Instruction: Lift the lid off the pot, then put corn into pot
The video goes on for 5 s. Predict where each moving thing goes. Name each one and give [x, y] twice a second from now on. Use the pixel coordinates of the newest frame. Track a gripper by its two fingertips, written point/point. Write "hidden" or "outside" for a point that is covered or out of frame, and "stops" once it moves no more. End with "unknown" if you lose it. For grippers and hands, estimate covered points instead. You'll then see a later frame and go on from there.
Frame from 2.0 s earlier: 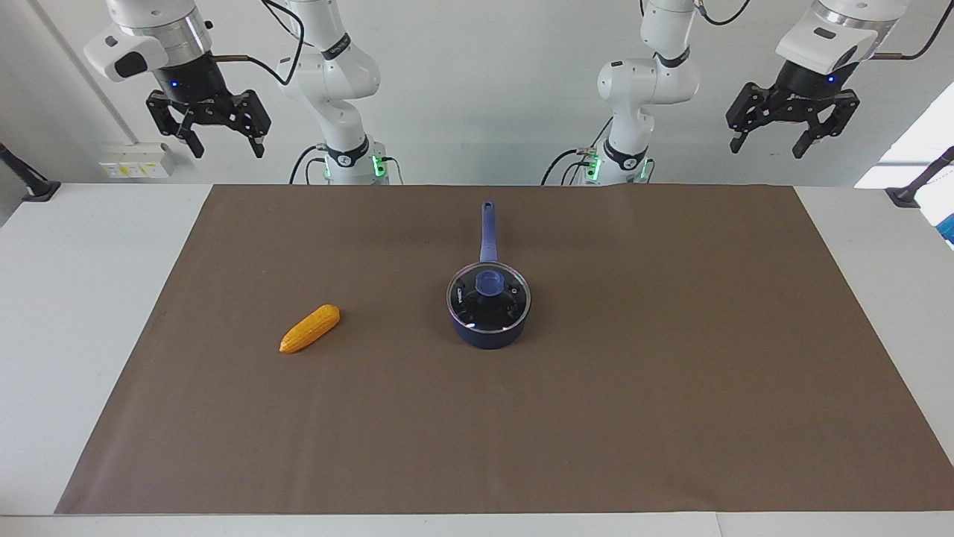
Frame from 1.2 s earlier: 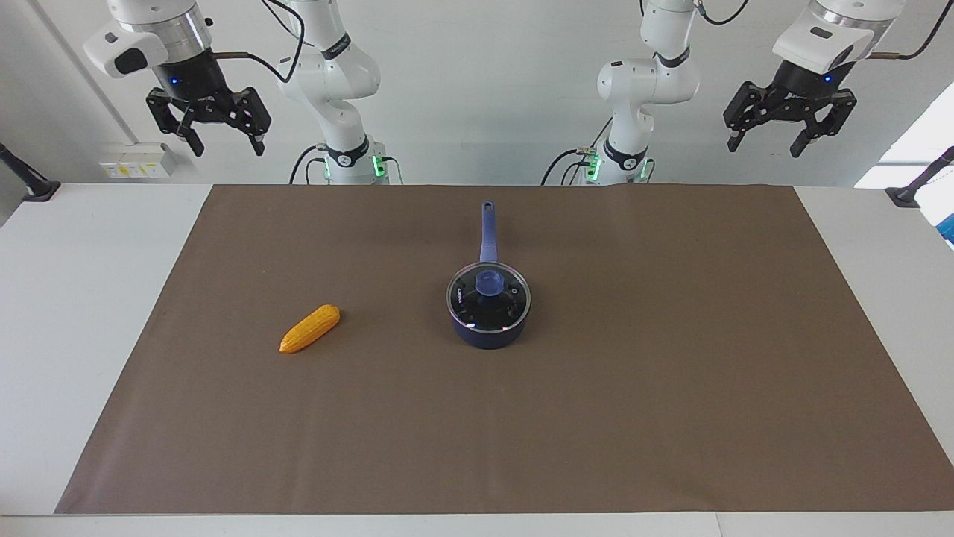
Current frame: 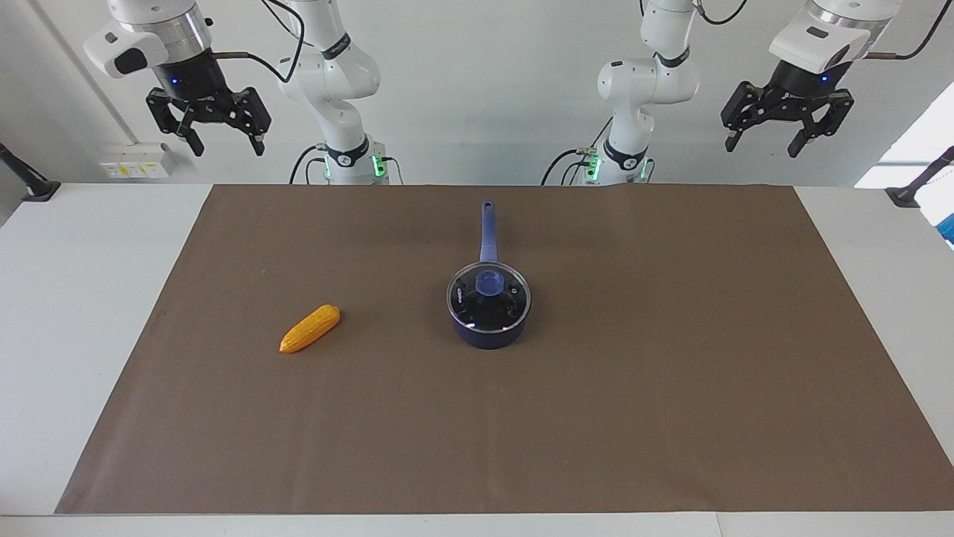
robot's left gripper: [733, 148]/[791, 152] [732, 148]/[791, 152] [724, 148]/[783, 153] [680, 163]/[738, 173] [610, 189]/[664, 199] [552, 221]/[602, 230] [503, 255]/[549, 260] [475, 272]/[519, 275] [471, 287]/[515, 289] [471, 291]/[513, 292] [478, 293]/[505, 294]
robot's right gripper: [202, 151]/[258, 152] [202, 151]/[258, 152] [202, 151]/[258, 152] [202, 151]/[258, 152] [202, 151]/[258, 152] [200, 151]/[256, 152] [216, 172]/[270, 174] [251, 239]/[297, 247] [283, 294]/[319, 311] [298, 305]/[328, 327] [299, 309]/[328, 331]

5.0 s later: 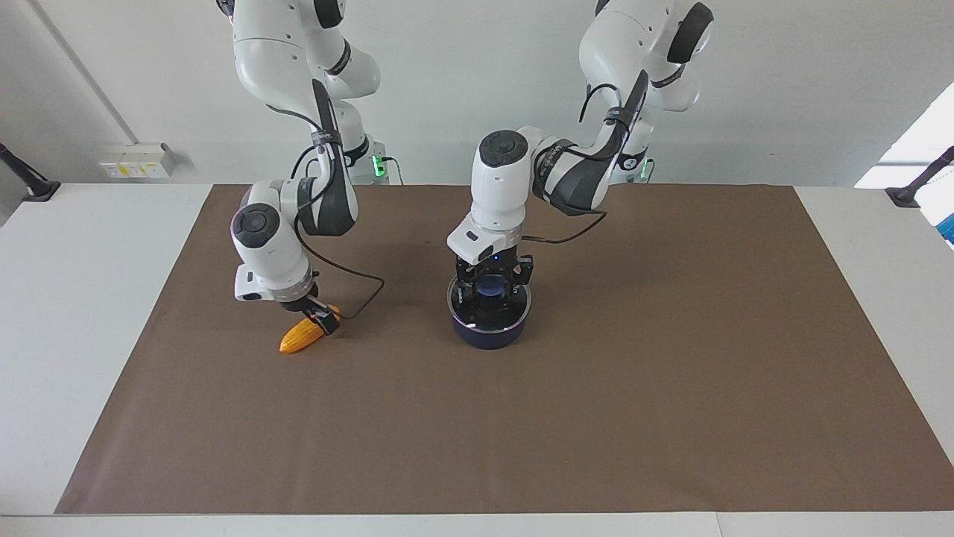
yellow corn cob: [310, 328] [305, 327] [308, 315] [337, 297] [391, 288] [430, 282] [478, 283] [488, 293] [489, 300] stops
glass lid with blue knob: [489, 295] [491, 295] [505, 290] [554, 298] [635, 327] [681, 335] [712, 330] [712, 329] [706, 326] stops
robot's left gripper: [478, 293]/[505, 294] [479, 292]/[505, 293] [487, 278]/[515, 278] [535, 297]/[564, 295] [628, 332]/[656, 332] [688, 330]/[717, 332] [710, 324]/[738, 330] [704, 325]/[732, 331] [699, 321]/[726, 328] [699, 316]/[742, 327] [716, 281]/[765, 292]
robot's right gripper: [299, 309]/[328, 331] [305, 317]/[317, 328] [296, 308]/[308, 319] [340, 288]/[351, 300] [392, 279]/[402, 292] [455, 268]/[466, 279] [487, 273]/[498, 284] [491, 289]/[502, 301] stops

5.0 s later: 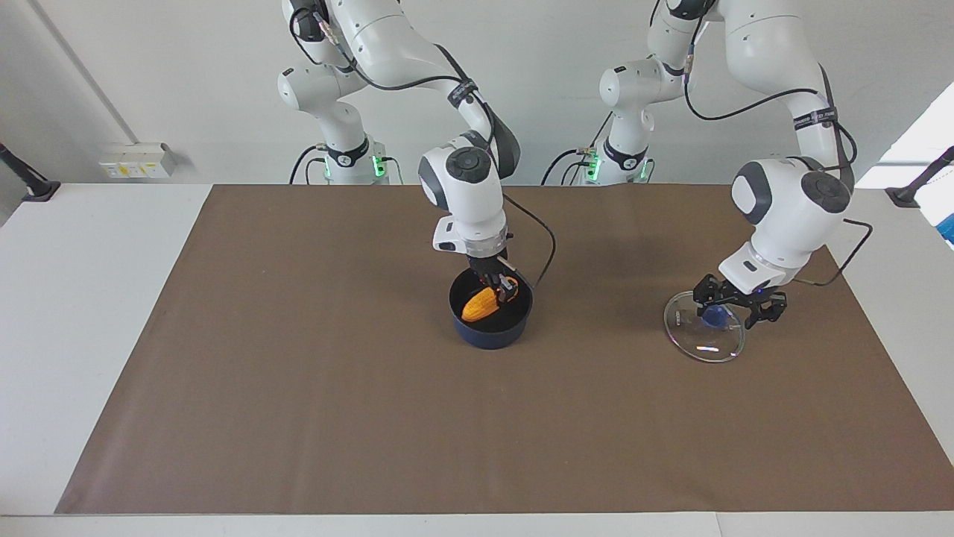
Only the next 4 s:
robot's left gripper: [715, 286]/[764, 297] [727, 229]/[783, 238] [739, 194]/[797, 203] [732, 184]/[790, 193] [725, 177]/[784, 186] [732, 159]/[791, 166] [730, 153]/[789, 160] stops
robot's right gripper: [487, 289]/[503, 306] [479, 282]/[506, 306] [397, 255]/[430, 275] [295, 235]/[337, 248] [224, 219]/[273, 222] [192, 196]/[246, 194] [203, 188]/[256, 188] [192, 152]/[248, 152] [196, 151]/[251, 151]

